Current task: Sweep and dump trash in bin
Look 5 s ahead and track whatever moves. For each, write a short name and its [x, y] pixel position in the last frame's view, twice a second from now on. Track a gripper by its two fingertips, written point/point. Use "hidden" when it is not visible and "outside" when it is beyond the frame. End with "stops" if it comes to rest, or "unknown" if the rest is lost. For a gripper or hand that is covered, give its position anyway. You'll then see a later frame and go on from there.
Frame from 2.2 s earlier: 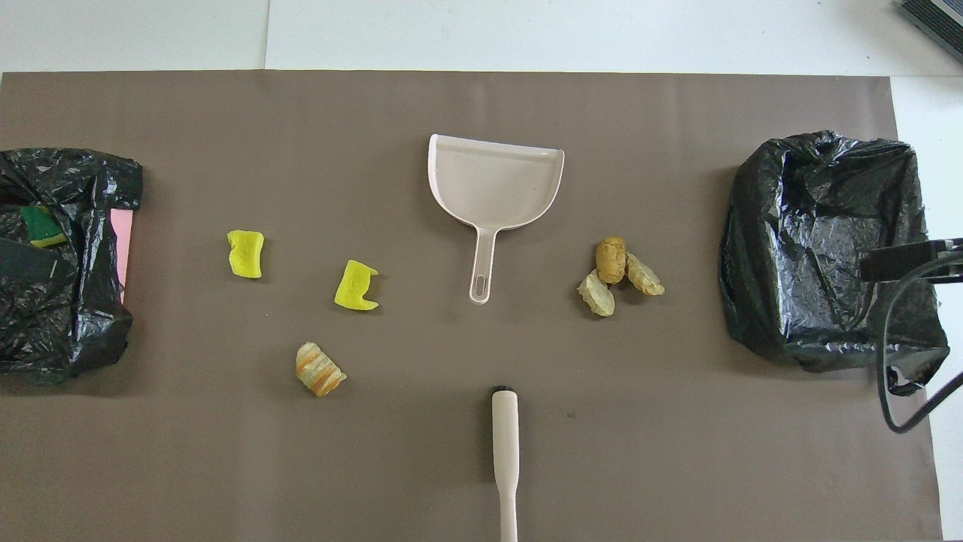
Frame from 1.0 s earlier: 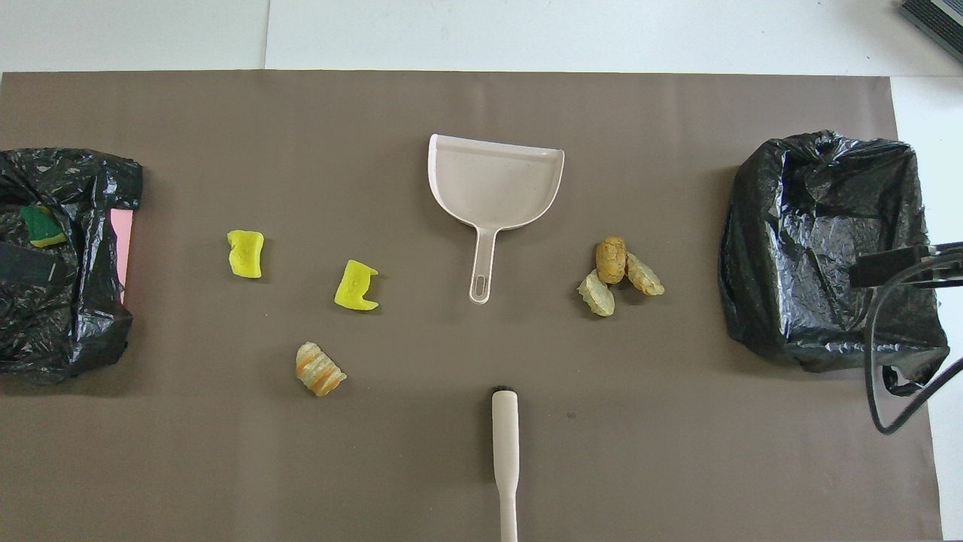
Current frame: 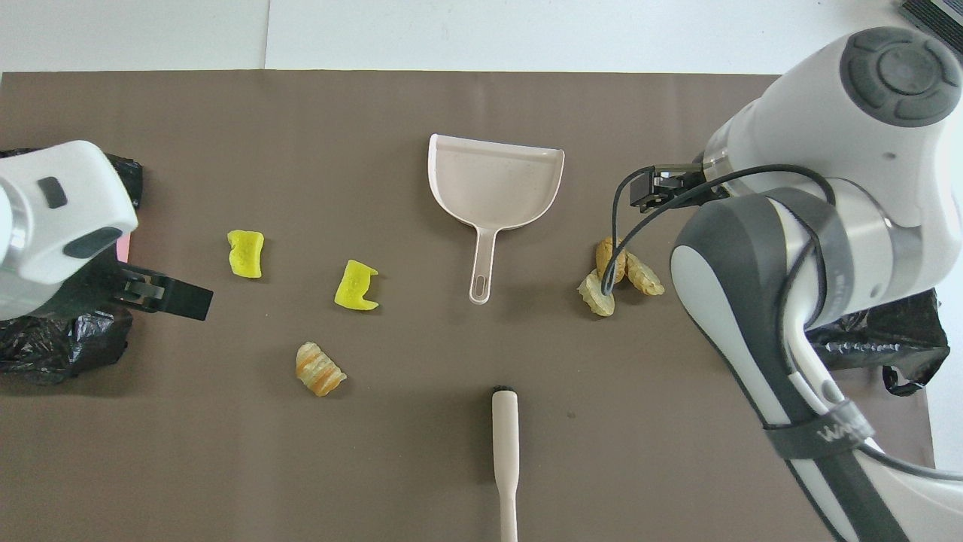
beige dustpan: [494, 194] [494, 194] [494, 194] [494, 194] [494, 194] [494, 194] [495, 195] [498, 188] [523, 168] [576, 183] [594, 247]
beige hand brush: [506, 464] [506, 464] [506, 464] [506, 464] [506, 464] [506, 464] [506, 464] [509, 465] [500, 459] [439, 417] [356, 346]
robot's left gripper: [205, 306]/[120, 285] [365, 398]/[292, 378] [433, 472]/[366, 449] [479, 524]/[416, 501] outside/[467, 538] [532, 533]/[476, 519] [529, 535]/[478, 522] [511, 529]/[494, 525] [490, 515]/[473, 512] [437, 443]/[419, 443] [329, 364]/[310, 366]
robot's right gripper: [714, 207]/[645, 204] [657, 205]/[596, 198] [623, 204]/[566, 193] [550, 230]/[494, 220] [515, 252]/[460, 246] [504, 257]/[458, 252] [503, 266]/[472, 263] [507, 256]/[489, 255] [591, 215]/[574, 222] [673, 238]/[662, 254] [688, 275]/[684, 295]

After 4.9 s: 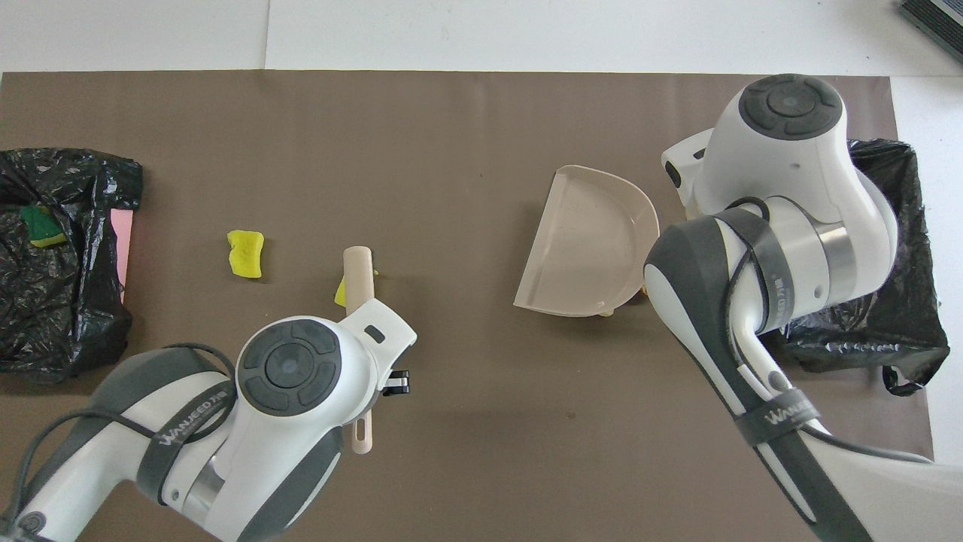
beige dustpan: [594, 245] [552, 297] [513, 338] [493, 339] [468, 335] [468, 333] [468, 333] [468, 337] [468, 345] stops
beige hand brush: [360, 348] [272, 313] [200, 287] [205, 280] [239, 278] [341, 322] [385, 340] [373, 354] [325, 380] [297, 422] [349, 418]
yellow sponge piece: [245, 253] [245, 253] [245, 253] [252, 256] [276, 267] [380, 315] [427, 334] [442, 339] [441, 348] stops
L-shaped yellow sponge piece: [357, 286] [357, 286] [357, 286] [357, 286] [360, 288] [413, 320] [462, 347] [479, 357] stops
striped bread piece: hidden [319, 369] [319, 369] [319, 369] [319, 369] hidden hidden hidden hidden [319, 369] [365, 352]
robot's left gripper: [344, 371]/[325, 373] [231, 332]/[212, 335] [193, 311]/[175, 313] [193, 308]/[175, 308] [280, 332]/[264, 327] [367, 378]/[353, 371] [393, 381]/[378, 374] [366, 390]/[349, 391] [338, 414]/[320, 421] [324, 455]/[308, 465] [370, 435]/[356, 445]
robot's right gripper: [692, 269]/[688, 288] [619, 323]/[618, 343] [577, 340]/[575, 359] [554, 340]/[551, 359] stops

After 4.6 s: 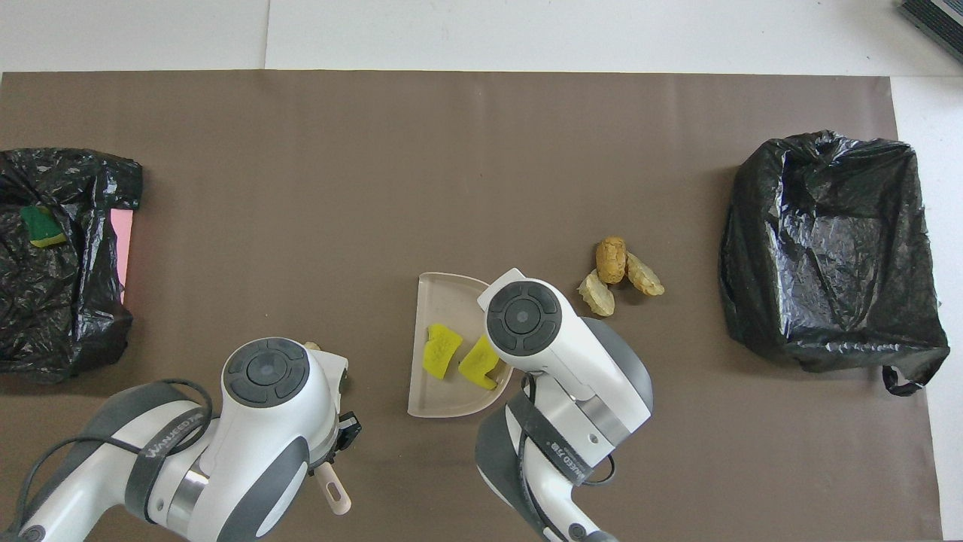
beige dustpan: [468, 346] [468, 346] [468, 346] [467, 343] [466, 340] [485, 324] [563, 296] [704, 265] [878, 245] [912, 258] [923, 264]
beige hand brush: [295, 428] [356, 416] [394, 415] [402, 414] [386, 404] [365, 386] [367, 383] [396, 410] [453, 466] [468, 485] [461, 489]
yellow sponge piece: [441, 349] [441, 349] [452, 348] [465, 345] [465, 340] [481, 324] [560, 298] [700, 269] [873, 251] [889, 269] [846, 286]
L-shaped yellow sponge piece: [480, 363] [480, 363] [483, 363] [486, 361] [484, 359] [505, 342] [588, 320] [728, 296] [903, 278] [929, 283] [895, 285]
striped bread piece: [319, 369] [371, 350] [412, 341] [432, 335] [433, 329] [448, 310] [523, 279] [660, 246] [831, 226] [844, 247] [797, 267]
robot's left gripper: [328, 456]/[312, 466] [378, 434]/[364, 443] [421, 458]/[405, 460] [426, 455]/[409, 455] [382, 443]/[365, 443] [368, 419]/[350, 420] [373, 420]/[355, 421] [425, 468]/[407, 470] outside outside outside
robot's right gripper: [551, 339]/[550, 358] [551, 339]/[550, 358] [551, 339]/[550, 358] [551, 339]/[549, 358] [547, 335]/[546, 354] [560, 328]/[558, 347] [669, 306]/[665, 327] [873, 286]/[867, 308] outside outside outside

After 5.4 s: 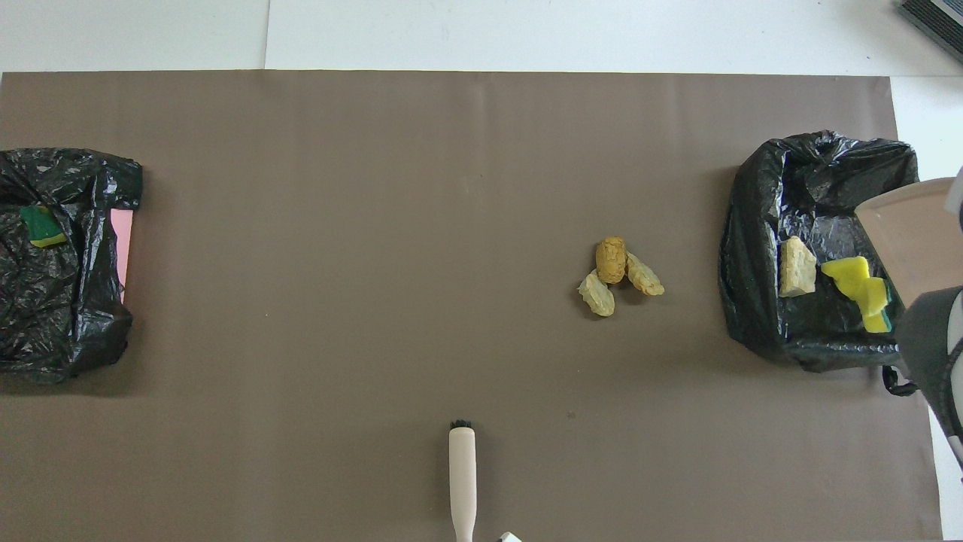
beige dustpan: [933, 256] [859, 243] [735, 225] [645, 205] [530, 171] [470, 181] [467, 190] [469, 200] stops
robot's left gripper: outside outside outside [507, 519]/[446, 527] [434, 437]/[372, 438] [343, 368]/[277, 362] [261, 280]/[185, 268] [138, 239]/[45, 224] [94, 227]/outside [95, 240]/[0, 223] [102, 245]/[7, 228]
robot's right gripper: outside outside [854, 244]/[845, 269] [686, 266]/[668, 282] [545, 247]/[526, 249] [462, 256]/[444, 254] [468, 269]/[450, 267] [499, 283]/[443, 279] [529, 388]/[464, 387] [515, 503]/[452, 502] outside/[453, 540]

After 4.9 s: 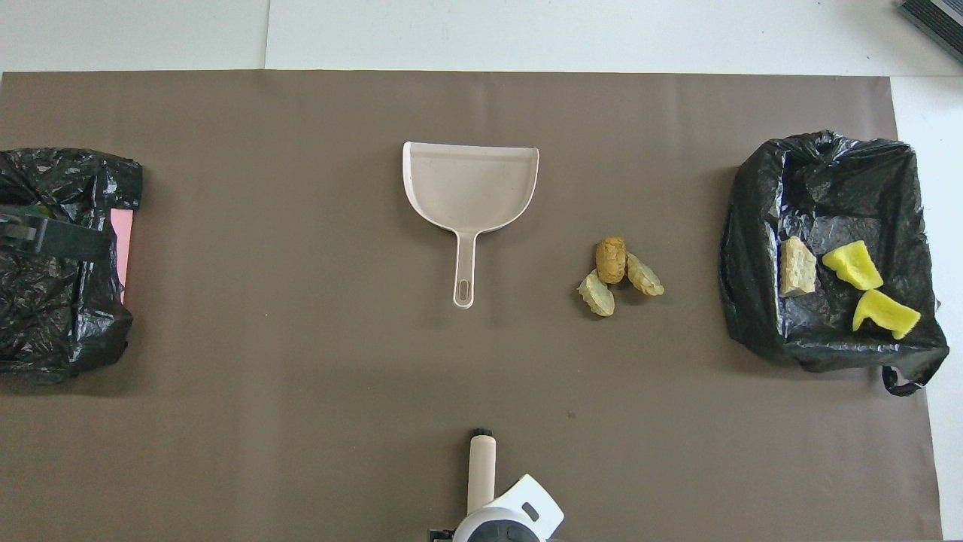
beige dustpan: [469, 200] [469, 200] [469, 200] [469, 200] [469, 200] [469, 200] [469, 200] [469, 200] [471, 196] [462, 193] [439, 195]
beige hand brush: [481, 504] [481, 504] [481, 504] [483, 504] [553, 463] [639, 399] [682, 349] [673, 326] [669, 321] [686, 317] [671, 335]
oblong tan bread chunk: [643, 274] [643, 274] [643, 274] [643, 274] [643, 274] [643, 274] [642, 274] [634, 276] [615, 283] stops
robot's left gripper: [96, 244]/[1, 228] [120, 248]/[26, 227] [135, 234]/[42, 212] [210, 209]/[127, 183] [318, 190]/[245, 166] [441, 208]/[381, 192] [477, 243]/[423, 227] [486, 254]/[441, 242] [470, 254]/[447, 248] [435, 243]/[417, 235] [391, 245]/[376, 232]
robot's right gripper: [508, 538]/[448, 536] outside outside outside [546, 523]/[529, 523] [656, 426]/[638, 427] [733, 365]/[716, 368] [697, 353]/[681, 357] [679, 353]/[663, 357] [716, 354]/[699, 356] [685, 369]/[668, 371]

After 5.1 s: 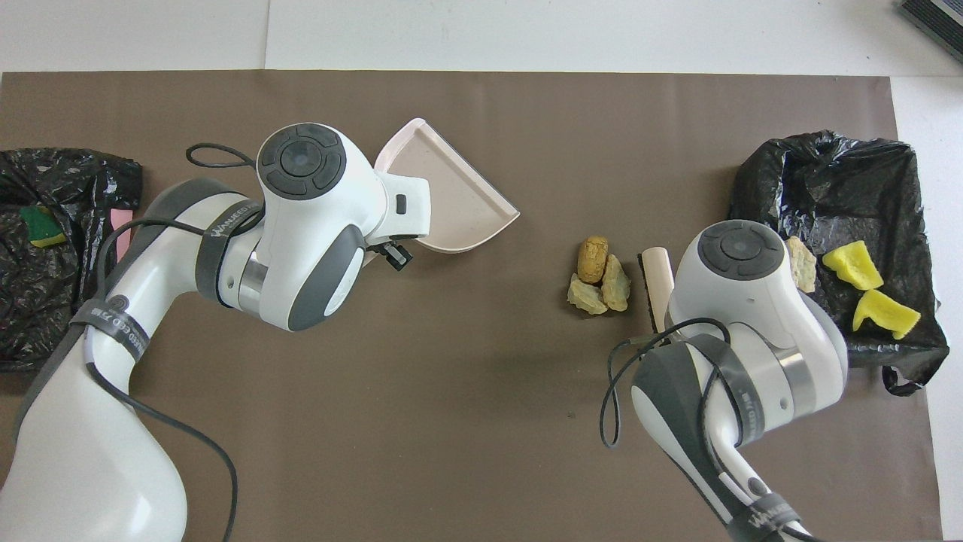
beige dustpan: [436, 196] [429, 202] [407, 235] [433, 269] [436, 285] [424, 289] [384, 275] [314, 252] [144, 240] [30, 266] [2, 309]
beige hand brush: [670, 337] [671, 337] [661, 334] [623, 321] [553, 326] [501, 333] [525, 375] [529, 426] [514, 447] [504, 453] [503, 453]
golden-brown nugget: [593, 259] [593, 259] [593, 259] [574, 260] [507, 259] [441, 254] [401, 240] [329, 215] [138, 200] hidden hidden
pale bread chunk: [585, 295] [585, 295] [585, 295] [567, 299] [503, 315] [438, 331] [400, 317] [330, 296] [156, 289] hidden hidden
oblong tan bread chunk: [615, 283] [615, 283] [615, 283] [595, 286] [521, 292] [442, 293] [398, 279] [328, 255] [147, 243] hidden hidden
robot's left gripper: [387, 246]/[373, 232] [331, 238]/[325, 219] [335, 260]/[332, 241] [361, 286]/[360, 267] [365, 300]/[364, 281] [355, 305]/[353, 286] [307, 287]/[306, 268] [162, 264]/[159, 243] outside outside outside
robot's right gripper: [684, 369]/[668, 372] [685, 371]/[669, 374] [672, 356]/[656, 359] [631, 349]/[616, 351] [552, 367]/[538, 369] [493, 362]/[479, 362] [554, 422]/[537, 422] [534, 483]/[518, 483] [515, 494]/[499, 494] [519, 489]/[480, 490] [554, 372]/[493, 368]

